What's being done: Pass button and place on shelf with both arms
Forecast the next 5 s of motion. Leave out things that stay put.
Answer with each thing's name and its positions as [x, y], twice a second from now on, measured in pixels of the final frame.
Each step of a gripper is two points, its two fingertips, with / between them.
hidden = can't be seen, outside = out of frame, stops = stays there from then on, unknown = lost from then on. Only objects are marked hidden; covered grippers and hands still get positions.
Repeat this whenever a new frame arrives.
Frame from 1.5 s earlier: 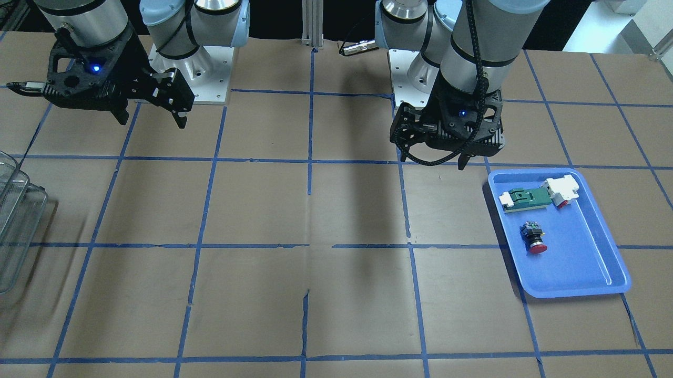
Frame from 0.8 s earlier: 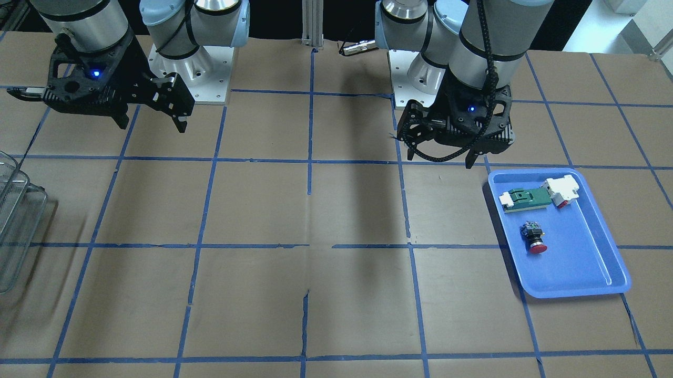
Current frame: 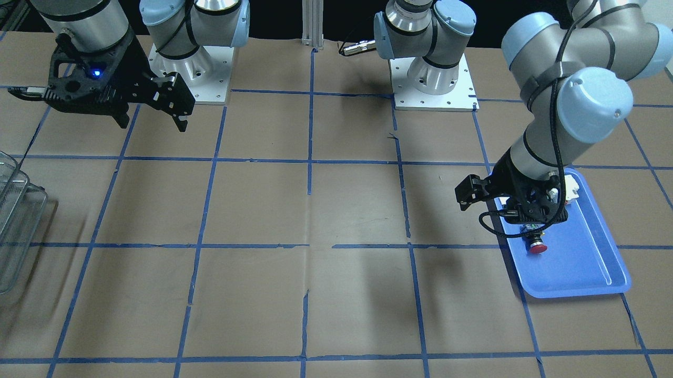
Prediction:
red push button: [534, 237] [534, 237] [534, 237] [537, 240] [541, 246] [541, 252] [469, 259] [394, 244] [318, 221] [249, 197] [208, 168]
robot's left gripper: [506, 206]/[463, 206] [539, 234]/[500, 231] [556, 233]/[521, 230] [540, 228]/[509, 225] [534, 231]/[519, 228] [547, 244]/[531, 235] [486, 260]/[476, 243] [401, 261]/[398, 243] [317, 243]/[322, 226] [256, 219]/[266, 205] [214, 188]/[228, 177]
robot's right gripper: [183, 127]/[128, 124] [183, 127]/[128, 124] [184, 127]/[130, 124] [184, 127]/[130, 124] [184, 127]/[130, 124] [184, 127]/[130, 124] [180, 128]/[126, 126] [156, 128]/[98, 137] [132, 133]/[83, 161] [148, 131]/[115, 175] [165, 130]/[150, 175]

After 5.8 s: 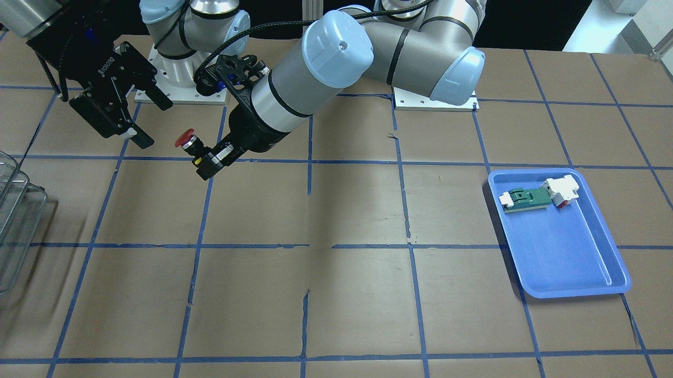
red push button: [196, 148] [195, 146] [195, 144] [195, 142] [196, 140] [196, 140] [197, 140] [193, 143] [185, 151] [106, 169] hidden
robot's left gripper: [203, 174]/[217, 163] [201, 171]/[215, 160] [200, 170]/[214, 158] [202, 168]/[215, 157] [202, 166]/[215, 155] [202, 166]/[215, 155] [202, 166]/[216, 155] [200, 168]/[220, 150] [205, 170]/[232, 141] [266, 202]/[267, 163] [344, 212]/[316, 175]
robot's right gripper: [171, 109]/[152, 144] [186, 111]/[166, 141] [192, 111]/[171, 140] [195, 111]/[175, 141] [198, 113]/[177, 144] [201, 119]/[183, 146] [201, 127]/[192, 141] [197, 129]/[187, 142] [190, 132]/[180, 146] [106, 152]/[90, 166] outside

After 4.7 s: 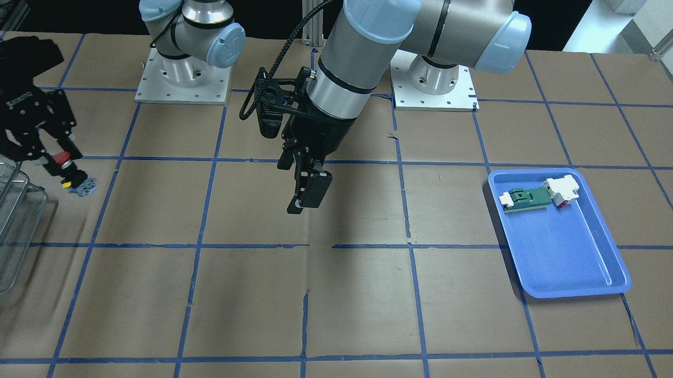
robot's left gripper: [293, 211]/[283, 171] [366, 204]/[330, 170] [415, 166]/[369, 143] [454, 145]/[405, 129] [470, 139]/[420, 130] stops
robot's right gripper: [70, 161]/[52, 176] outside outside outside outside outside [8, 153]/outside [106, 147]/[49, 180] [188, 148]/[126, 165] [198, 140]/[140, 145] [181, 137]/[126, 134]

